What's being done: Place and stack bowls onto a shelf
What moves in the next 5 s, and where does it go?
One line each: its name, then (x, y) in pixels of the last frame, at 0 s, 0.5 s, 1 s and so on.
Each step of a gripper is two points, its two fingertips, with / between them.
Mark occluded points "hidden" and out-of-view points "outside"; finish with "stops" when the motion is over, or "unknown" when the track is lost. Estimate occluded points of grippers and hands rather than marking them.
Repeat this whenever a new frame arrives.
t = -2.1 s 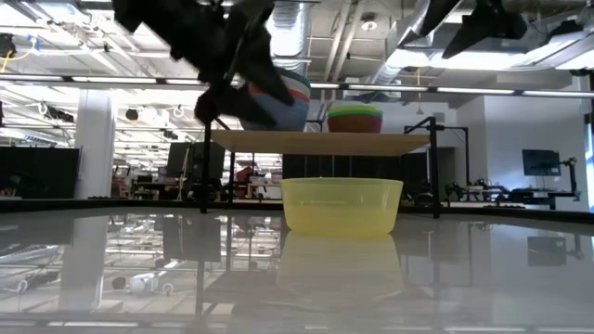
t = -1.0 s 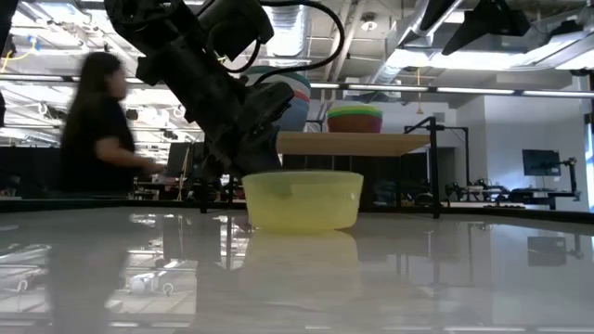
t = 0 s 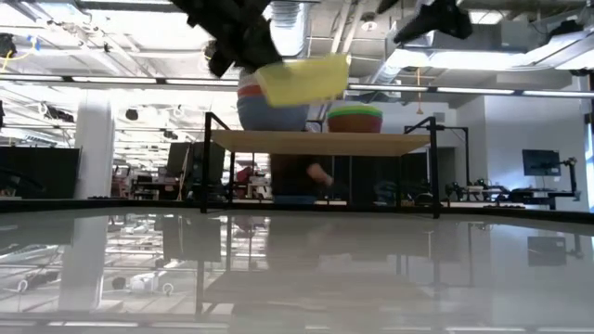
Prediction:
translucent yellow bowl: (303, 80) (321, 50) (342, 43) (353, 58) (361, 73) (364, 89) (354, 104) (354, 111) stops
robot's left gripper: (288, 77)/(288, 77) (304, 43)/(304, 43) (327, 25)/(327, 25) (327, 36)/(332, 34) (315, 28)/(323, 24) (309, 34)/(319, 30) (298, 50)/(307, 48) (289, 36)/(298, 32) outside outside outside
robot's right gripper: (377, 25)/(393, 55) (344, 31)/(360, 59) (350, 54)/(362, 71) (364, 85)/(366, 86) (376, 94)/(377, 94) (375, 114)/(376, 115) (361, 111)/(372, 120) (356, 99)/(368, 111) (345, 94)/(351, 101) (354, 49)/(354, 51) (413, 33)/(412, 35)

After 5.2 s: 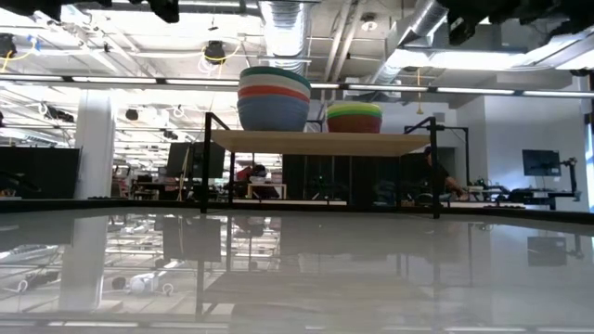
robot's left gripper: outside (180, 23)/(180, 23) (148, 40)/(148, 40) (150, 48)/(150, 48) (149, 81)/(149, 81) (148, 91)/(148, 91) stops
robot's right gripper: (429, 10)/(429, 10) (447, 47)/(447, 47) (455, 43)/(455, 43) (470, 57)/(469, 58) (490, 61)/(490, 62) (490, 83)/(488, 85) (497, 81)/(492, 84) stops

